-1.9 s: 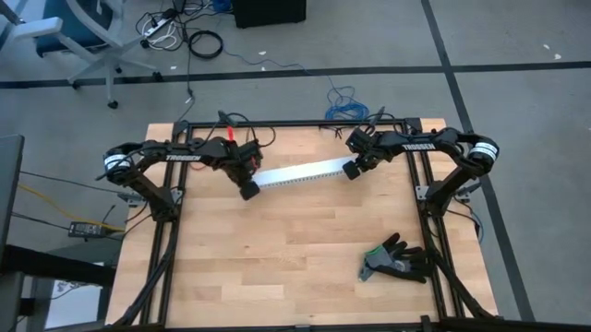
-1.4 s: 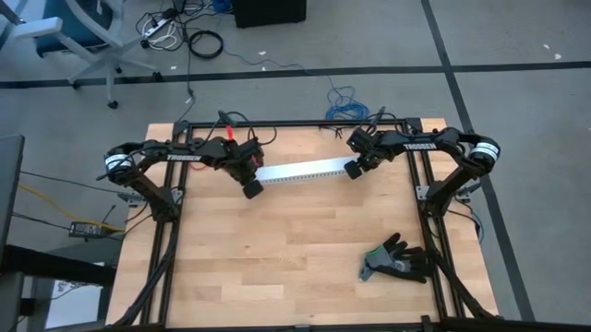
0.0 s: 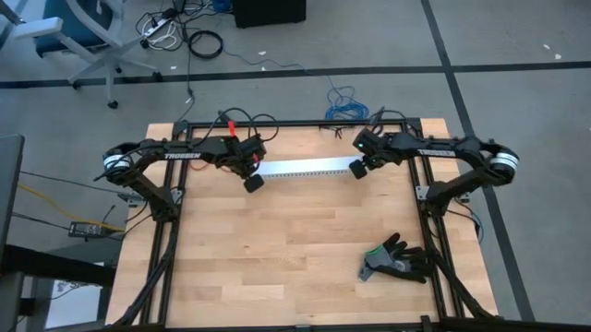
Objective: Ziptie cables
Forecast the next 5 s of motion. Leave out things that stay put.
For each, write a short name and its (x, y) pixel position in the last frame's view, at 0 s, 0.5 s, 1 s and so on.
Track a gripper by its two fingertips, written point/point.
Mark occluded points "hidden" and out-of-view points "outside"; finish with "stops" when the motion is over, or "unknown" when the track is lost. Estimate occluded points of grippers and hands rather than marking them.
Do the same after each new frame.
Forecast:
white slotted cable duct: (307, 168) (307, 168) (307, 168) (307, 168) (307, 168) (307, 168) (304, 169) (293, 174) (284, 176) stops
robot's left gripper: (252, 170)/(252, 170) (255, 167)/(255, 167) (280, 168)/(281, 168) (292, 162)/(293, 173) (314, 158)/(315, 174) (336, 156)/(336, 171) (333, 160)/(333, 174) (319, 175)/(317, 182) (308, 180)/(306, 188) stops
robot's right gripper: (366, 162)/(366, 162) (374, 171)/(374, 171) (367, 176)/(367, 176) (366, 175)/(366, 175) (364, 176)/(366, 174) (363, 178)/(368, 174) (363, 179)/(367, 174) (359, 176)/(363, 171) (344, 194)/(347, 183) (335, 195)/(338, 184) (335, 196)/(338, 188)

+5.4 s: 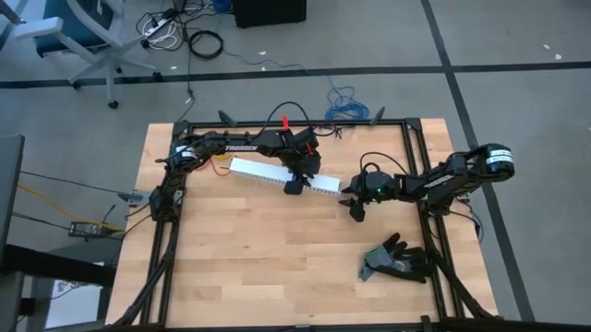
robot's left gripper: (310, 179)/(307, 187) (310, 179)/(308, 187) (310, 179)/(308, 187) (313, 178)/(311, 185) (313, 178)/(310, 186) (316, 175)/(314, 183) (318, 172)/(316, 180) (325, 175)/(323, 181) (317, 175)/(315, 181) (329, 175)/(328, 180) (326, 177)/(325, 182)
robot's right gripper: (338, 202)/(340, 192) (343, 195)/(347, 185) (340, 196)/(344, 181) (337, 196)/(342, 182) stops

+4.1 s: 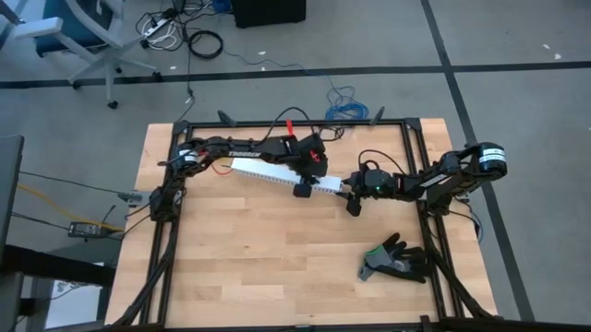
robot's left gripper: (320, 176)/(318, 182) (324, 172)/(323, 178) (327, 176)/(326, 181) (319, 177)/(318, 182) (318, 169)/(317, 174) (327, 175)/(326, 180) (326, 182)/(325, 187) (314, 177)/(313, 182) (324, 183)/(323, 188) (333, 187)/(332, 192) (333, 185)/(331, 190)

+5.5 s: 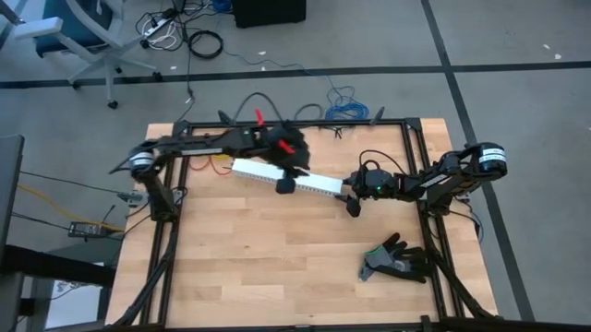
robot's left gripper: (310, 170)/(309, 175) (277, 164)/(278, 169) (269, 172)/(269, 173) (252, 168)/(252, 168) (241, 172)/(241, 172) (232, 177)/(232, 177) (230, 181)/(230, 181) (231, 182)/(231, 182) (229, 174)/(230, 176) stops
robot's right gripper: (334, 196)/(339, 183) (340, 192)/(345, 176) (363, 178)/(364, 173) (367, 180)/(367, 180) (368, 186)/(368, 186) (371, 188)/(371, 188) (369, 187)/(369, 187) (368, 188)/(368, 188) (366, 189)/(366, 189) (366, 189)/(366, 189) (367, 183)/(367, 183)

